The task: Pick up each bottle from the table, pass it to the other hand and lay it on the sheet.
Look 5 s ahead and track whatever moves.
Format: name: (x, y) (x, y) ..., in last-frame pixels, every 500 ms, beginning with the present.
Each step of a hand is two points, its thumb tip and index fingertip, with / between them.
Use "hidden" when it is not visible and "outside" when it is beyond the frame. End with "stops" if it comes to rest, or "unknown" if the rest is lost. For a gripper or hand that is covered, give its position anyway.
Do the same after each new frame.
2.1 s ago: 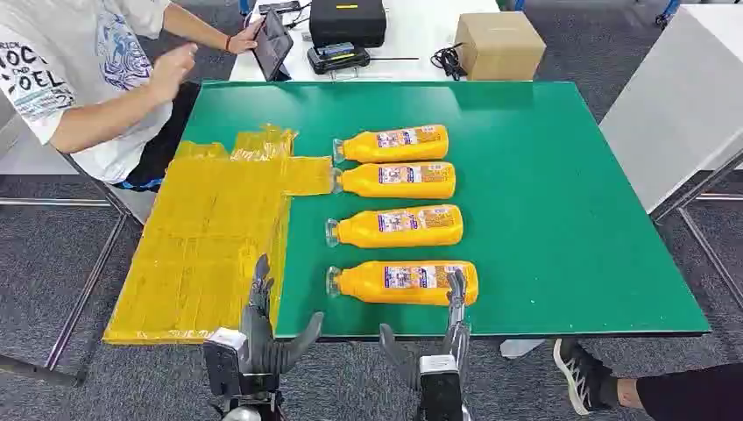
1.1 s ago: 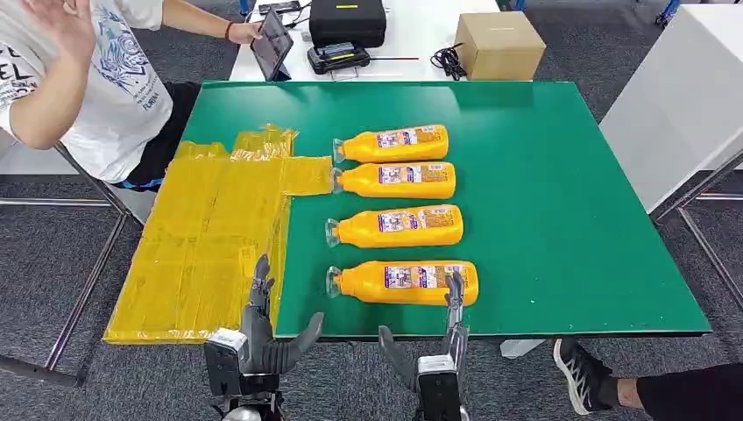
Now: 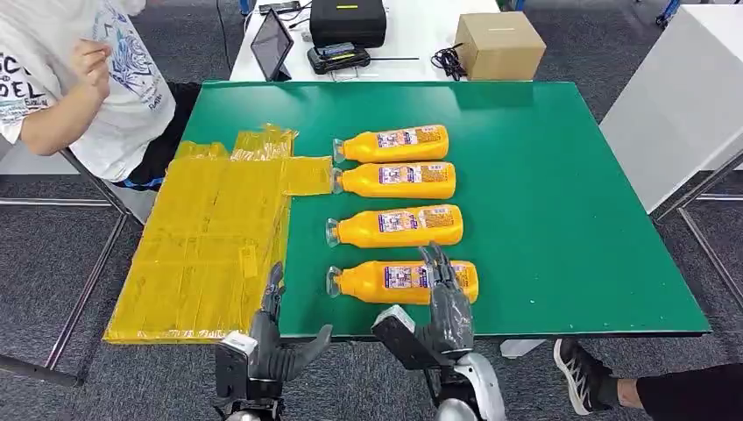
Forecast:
orange detergent bottle: (406, 283) (406, 283) (406, 279) (405, 273) (405, 268) (405, 266) (406, 265) (407, 261) (373, 263) (364, 251) (373, 237)
orange detergent bottle: (398, 227) (398, 227) (398, 227) (398, 226) (393, 222) (386, 217) stops
left robot hand: (329, 326)/(279, 263) (330, 329)/(282, 264) (332, 329)/(285, 267) (332, 328)/(285, 267) (331, 325)/(285, 264) (331, 324)/(287, 265) (329, 322)/(284, 264) (329, 323)/(284, 265) (328, 321)/(283, 265) (327, 320)/(283, 263) (330, 317)/(291, 254)
right robot hand: (383, 316)/(423, 247) (393, 305)/(426, 246) (396, 297)/(427, 239) (395, 291)/(423, 234) (391, 287)/(414, 230) (389, 283)/(407, 229) (390, 282)/(403, 233) (391, 281)/(401, 238) (381, 286)/(373, 241) (377, 283)/(377, 228) (376, 274)/(398, 217)
human hand on the left: (107, 52)/(109, 47) (147, 28)/(154, 25) (181, 42)/(188, 45) (202, 58)/(209, 65) (208, 57)/(215, 64) (205, 35)/(210, 37) (175, 14)/(171, 4) (124, 27)/(104, 9) (101, 44)/(85, 33) (75, 55)/(48, 41) (83, 56)/(62, 44)
human hand on the right: outside outside outside outside (397, 8)/(403, 4) (406, 12)/(413, 5) outside (209, 30)/(209, 12) (227, 50)/(234, 30) (248, 58)/(259, 46) (247, 57)/(257, 48)

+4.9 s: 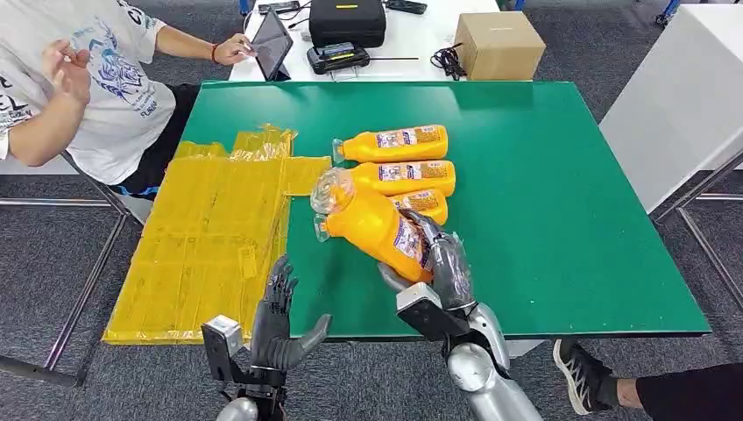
orange detergent bottle: (376, 230) (362, 265) (325, 283) (306, 289) (290, 297) (282, 302) (277, 303) (263, 291) (240, 264) (230, 259) (244, 228)
orange detergent bottle: (384, 215) (384, 215) (384, 215) (384, 215) (384, 215) (384, 215) (384, 215) (384, 215) (389, 223) (413, 265) (420, 274)
left robot hand: (327, 315)/(284, 256) (342, 326)/(317, 244) (340, 322)/(300, 257) (331, 315)/(290, 257) (322, 314)/(289, 253) (316, 313)/(290, 258) (311, 313)/(285, 263) (297, 295)/(265, 251) (271, 259)/(229, 220) (265, 254)/(222, 216) (260, 263)/(269, 195)
right robot hand: (381, 266)/(401, 209) (356, 305)/(387, 249) (329, 326)/(347, 267) (320, 335)/(327, 274) (308, 339)/(310, 281) (302, 343)/(301, 283) (300, 343)/(294, 280) (308, 334)/(313, 261) (328, 314)/(358, 226) (346, 309)/(360, 221) (332, 315)/(347, 213)
human hand on the left: (85, 55)/(64, 43) (77, 60)/(56, 50) (65, 53)/(40, 40) (59, 30)/(26, 12) (104, 6)/(91, 0) outside outside (187, 122)/(190, 126) (243, 97)/(250, 96) (377, 244)/(389, 263) (389, 256)/(366, 292)
human hand on the right: (247, 57)/(257, 50) (247, 59)/(261, 42) (242, 47)/(250, 27) (252, 39)/(262, 20) stops

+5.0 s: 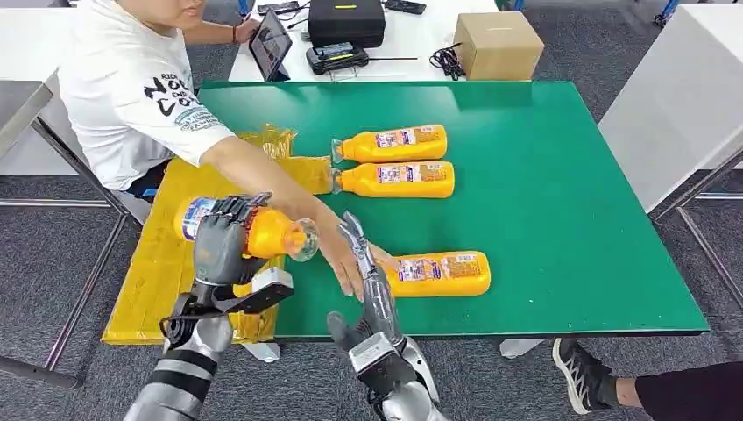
orange detergent bottle: (244, 228) (173, 231) (174, 240) (175, 248) (175, 256) (184, 247) (187, 248) (185, 254) (181, 257) (183, 254) (212, 172)
left robot hand: (260, 263)/(269, 195) (209, 258)/(219, 215) (207, 264)/(217, 221) (206, 271)/(214, 228) (204, 277)/(211, 234) (213, 271)/(217, 221) (225, 270)/(220, 216) (215, 257)/(219, 215) (210, 243)/(211, 195) (197, 223)/(186, 164) (187, 227)/(171, 174)
right robot hand: (332, 315)/(347, 213) (289, 331)/(329, 216) (286, 332)/(326, 218) (283, 333)/(323, 219) (280, 334)/(320, 221) (285, 329)/(325, 221) (290, 325)/(330, 223) (293, 323)/(335, 225) (294, 323)/(334, 230) (295, 323)/(335, 233) (333, 279)/(372, 220)
human hand on the left: (389, 256)/(366, 292) (384, 262)/(359, 283) (303, 191)/(291, 209) (223, 120)/(223, 135) (142, 49)/(154, 60) (132, 101)/(140, 111) (108, 145)/(118, 146) (84, 146)/(100, 146) (105, 179)/(105, 189) (136, 214)/(127, 240) (173, 149)/(176, 167)

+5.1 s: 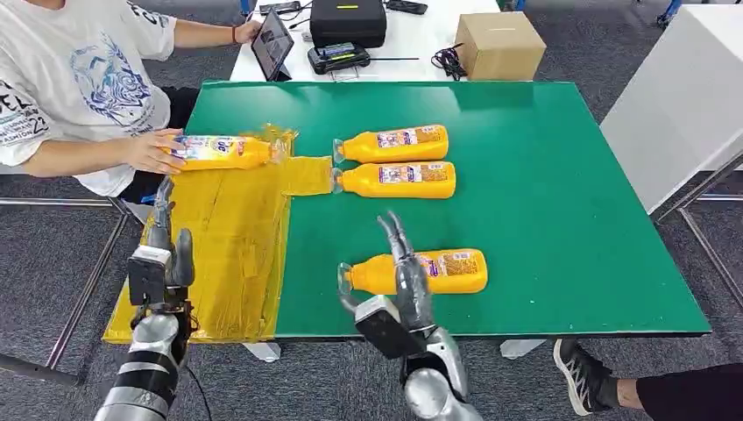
left robot hand: (186, 230)/(169, 178) (221, 266)/(180, 220) (233, 275)/(183, 224) (235, 278)/(186, 227) (241, 279)/(195, 227) (246, 278)/(202, 226) (252, 278)/(211, 224) (259, 275)/(219, 221) (262, 273)/(222, 220) (264, 274)/(224, 220) (268, 277)/(230, 222)
right robot hand: (342, 269)/(381, 216) (395, 258)/(419, 190) (392, 265)/(409, 198) (402, 281)/(402, 217) (428, 283)/(418, 219) (436, 288)/(422, 224) (438, 302)/(420, 240) (435, 304)/(418, 244) (435, 304)/(419, 243) (433, 303)/(421, 244) (427, 300)/(425, 245)
human hand on the left: (181, 131)/(187, 147) (183, 126)/(189, 141) (177, 102)/(187, 117) (163, 66)/(175, 78) outside (148, 75)/(160, 80) (169, 169)/(166, 186) stops

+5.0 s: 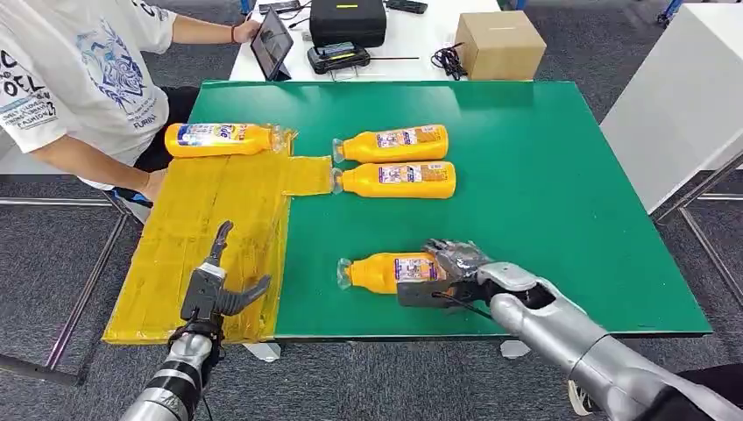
orange detergent bottle: (416, 272) (410, 270) (405, 269) (391, 260) (404, 241) (433, 237) (377, 253) (330, 267) (311, 272) (291, 276) (286, 278)
left robot hand: (268, 277)/(230, 222) (270, 278)/(233, 224) (268, 279)/(231, 224) (267, 281)/(229, 227) (279, 284)/(247, 229) (299, 288)/(279, 230) (315, 298)/(292, 239) (328, 306)/(304, 245) (327, 309)/(316, 235) (317, 298)/(308, 233) (312, 295)/(302, 241)
right robot hand: (427, 300)/(425, 245) (415, 297)/(415, 245) (409, 294)/(411, 249) (397, 293)/(404, 241) (400, 281)/(428, 225) (414, 275)/(464, 228) (369, 298)/(406, 245) (332, 319)/(356, 259) (323, 326)/(337, 262) (307, 326)/(317, 265) (301, 326)/(309, 261)

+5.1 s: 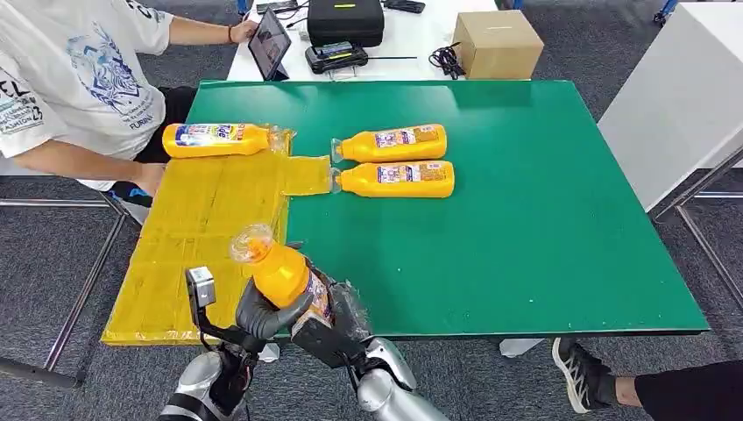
orange detergent bottle: (284, 278) (261, 255) (238, 231) (215, 225) (190, 246) (187, 254) (195, 262) (195, 262) (197, 264) stops
orange detergent bottle: (396, 179) (406, 187) (417, 215) (423, 280) (423, 285) stops
left robot hand: (311, 294)/(301, 243) (289, 270)/(255, 229) (265, 246)/(219, 209) (238, 243)/(223, 194) (215, 266)/(226, 215) (211, 271)/(219, 224) (221, 284)/(234, 238) (221, 283)/(234, 238) (225, 279)/(231, 235) (229, 275)/(229, 232) (232, 272)/(226, 230)
right robot hand: (300, 326)/(308, 261) (298, 308)/(326, 235) (307, 291)/(344, 211) (329, 283)/(360, 191) (308, 281)/(370, 178) (300, 282)/(364, 181) (291, 290)/(349, 186) (291, 290)/(348, 187) (287, 294)/(339, 192) (283, 297)/(331, 197) (280, 300)/(324, 201)
human hand on the left: (166, 165)/(161, 184) (285, 178)/(282, 199) (378, 204)/(376, 229) (372, 233)/(369, 262) (332, 163)/(338, 181) (181, 42)/(188, 53) (170, 155)/(169, 170) (171, 156)/(168, 173) (172, 159)/(168, 175) stops

